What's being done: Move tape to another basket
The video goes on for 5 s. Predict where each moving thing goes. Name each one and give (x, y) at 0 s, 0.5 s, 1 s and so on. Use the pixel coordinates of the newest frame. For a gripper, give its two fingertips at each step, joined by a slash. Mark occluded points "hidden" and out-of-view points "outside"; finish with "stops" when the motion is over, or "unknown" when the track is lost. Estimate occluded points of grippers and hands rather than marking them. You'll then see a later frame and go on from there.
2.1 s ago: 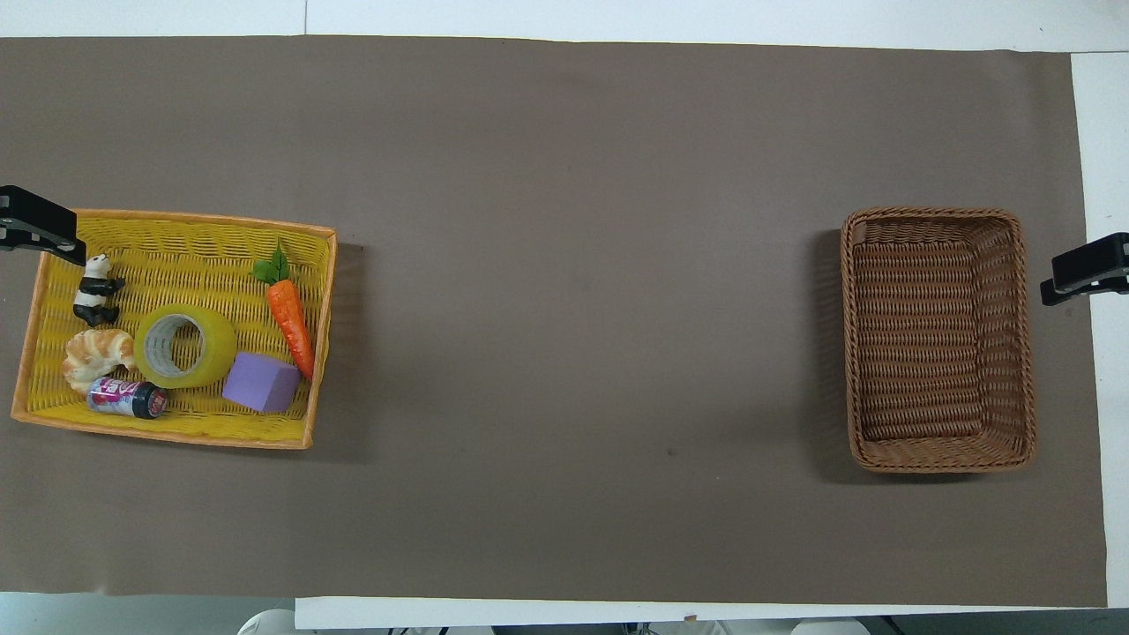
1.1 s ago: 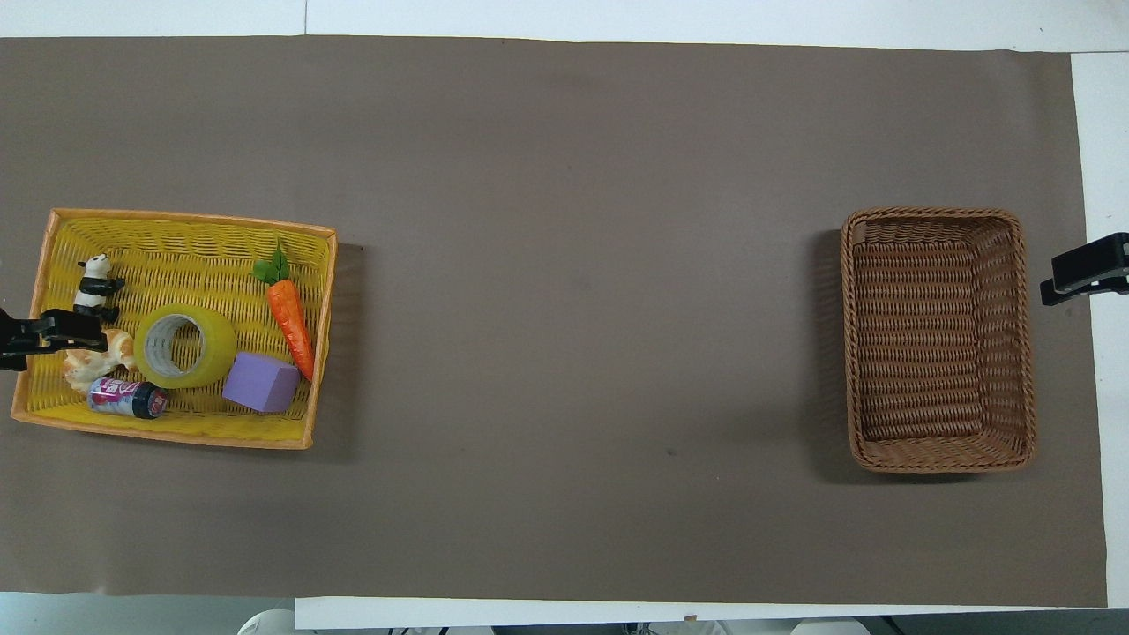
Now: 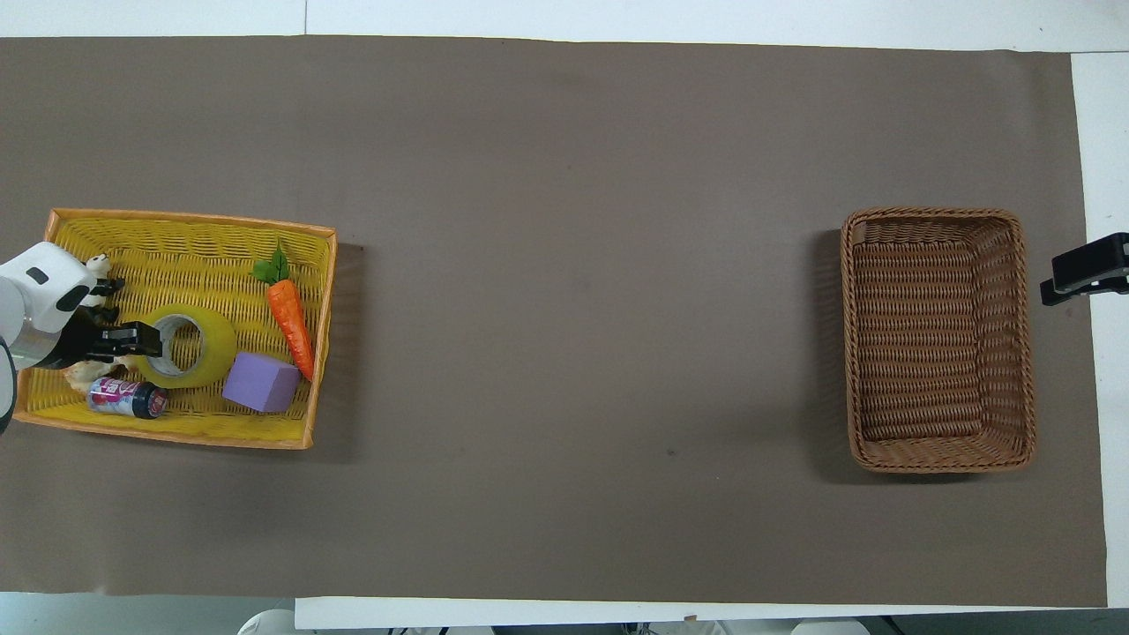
yellow tape roll: (185, 347) (185, 347) (185, 347) (185, 347) (185, 347) (185, 347) (187, 348) (185, 351) (216, 296) (344, 273) (398, 276)
robot's left gripper: (152, 348)/(106, 354) (160, 356)/(118, 361) (162, 357)/(123, 361) (164, 357)/(132, 360) (170, 360)/(138, 363) (177, 363)/(146, 366) (180, 362)/(153, 365) (167, 356)/(151, 358) (187, 297)/(170, 302) (328, 291)/(311, 299) (377, 299)/(360, 309)
robot's right gripper: outside/(1047, 293) outside/(1047, 293) outside/(1047, 293) outside/(1047, 293) outside/(1047, 293) outside/(1047, 293) outside/(1047, 293) outside/(1047, 293) outside/(1047, 293) outside/(1047, 293) (1086, 281)/(1000, 294)

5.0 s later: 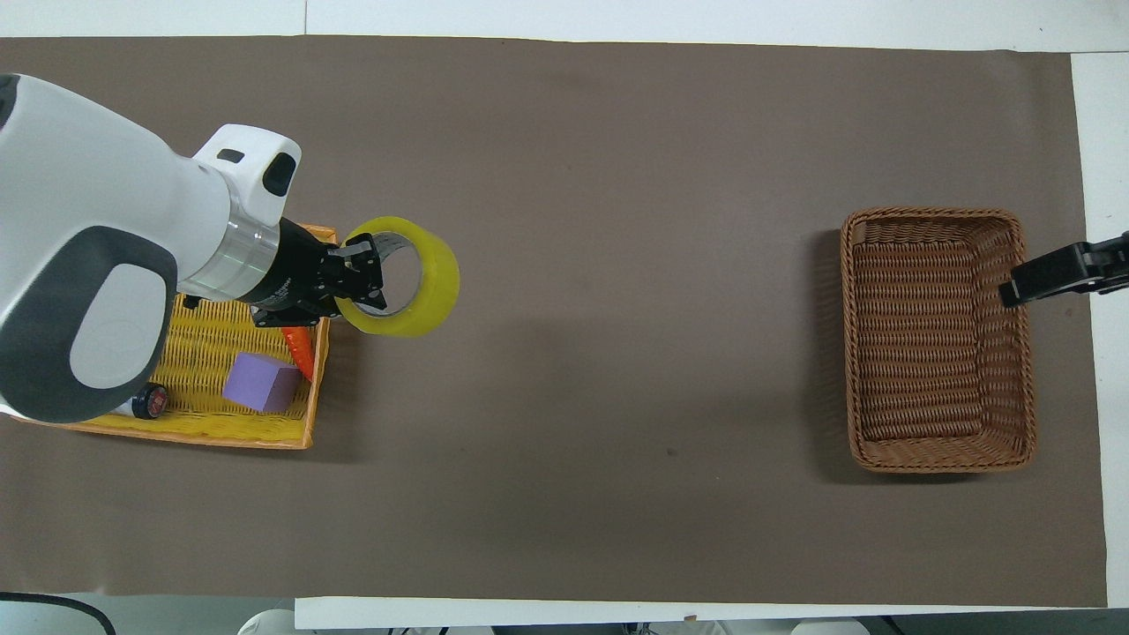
yellow tape roll: (397, 277) (425, 262) (402, 232) (360, 209) (356, 207) (371, 221) (394, 247) (422, 263) (442, 277) (460, 289) (468, 293)
robot's left gripper: (374, 299)/(358, 308) (403, 282)/(387, 292) (388, 259)/(373, 270) (336, 231)/(322, 243) (341, 234)/(328, 246) (350, 247)/(335, 259) (374, 271)/(358, 281) (400, 285)/(384, 295) (417, 296)/(400, 305) (434, 306)/(417, 315) (440, 311)/(423, 319)
robot's right gripper: (1093, 283)/(1006, 295) (841, 264)/(791, 270) (643, 253)/(614, 227) (531, 265)/(488, 241) (529, 261)/(486, 236) (530, 261)/(486, 236) (530, 261)/(486, 236) (530, 260)/(486, 238) (532, 258)/(489, 251) (512, 274)/(466, 272) (513, 275)/(467, 272)

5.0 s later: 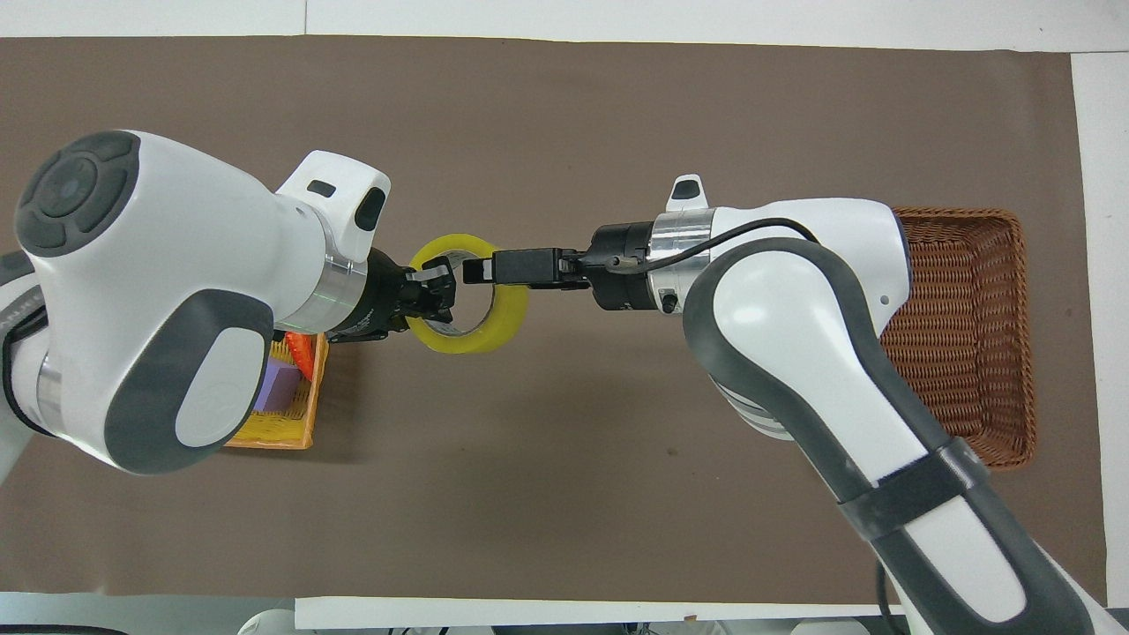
yellow tape roll: (468, 293) (468, 293) (468, 293) (468, 293) (468, 293) (466, 298) (468, 297) (577, 273) (897, 316) (942, 343) (917, 342)
robot's left gripper: (440, 311)/(423, 319) (440, 311)/(423, 320) (440, 311)/(423, 320) (440, 311)/(423, 320) (440, 312)/(423, 320) (448, 303)/(403, 325) (334, 269)/(259, 317) (96, 274)/(14, 306) (2, 291)/outside (4, 292)/outside (13, 288)/outside
robot's right gripper: (513, 274)/(467, 272) (519, 276)/(480, 271) (518, 275)/(484, 271) (511, 277)/(484, 274) (509, 278)/(485, 275) (510, 281)/(485, 278) (511, 281)/(486, 278) (650, 254)/(635, 246) (959, 309)/(959, 305) (953, 324)/(952, 319) (933, 327)/(929, 324)

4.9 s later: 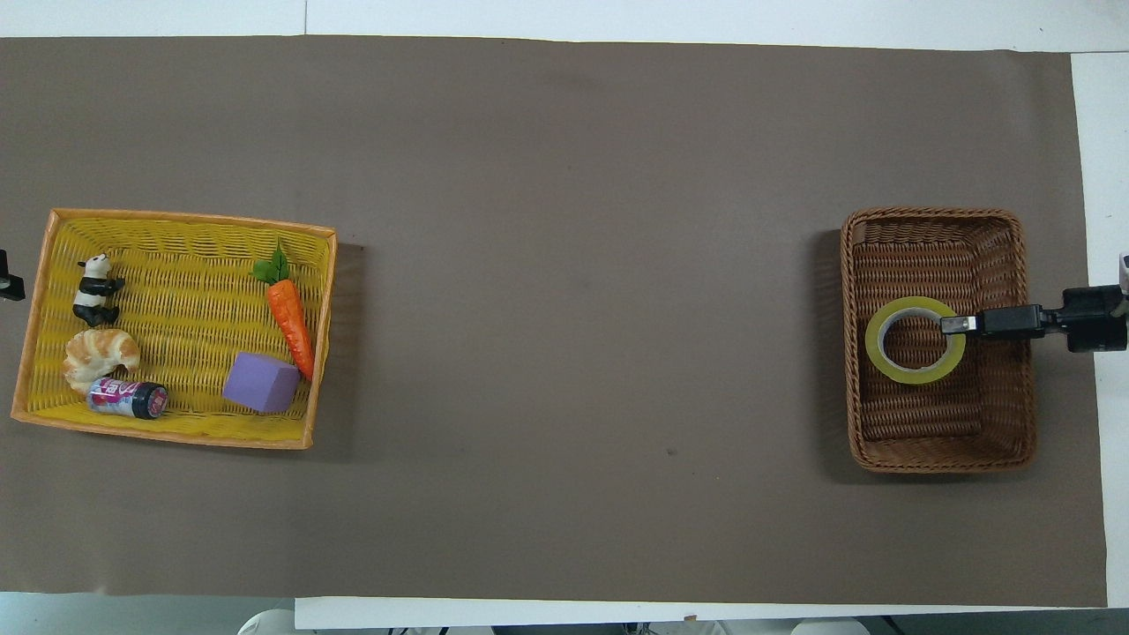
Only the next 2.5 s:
robot's left gripper: (12, 288)/outside outside (1, 282)/outside (39, 283)/outside (86, 283)/outside (129, 287)/(31, 285)
robot's right gripper: (935, 326)/(931, 322) (946, 331)/(938, 328) (993, 319)/(974, 333) (1051, 264)/(991, 293) (1127, 298)/(1040, 314) outside/(1039, 305)

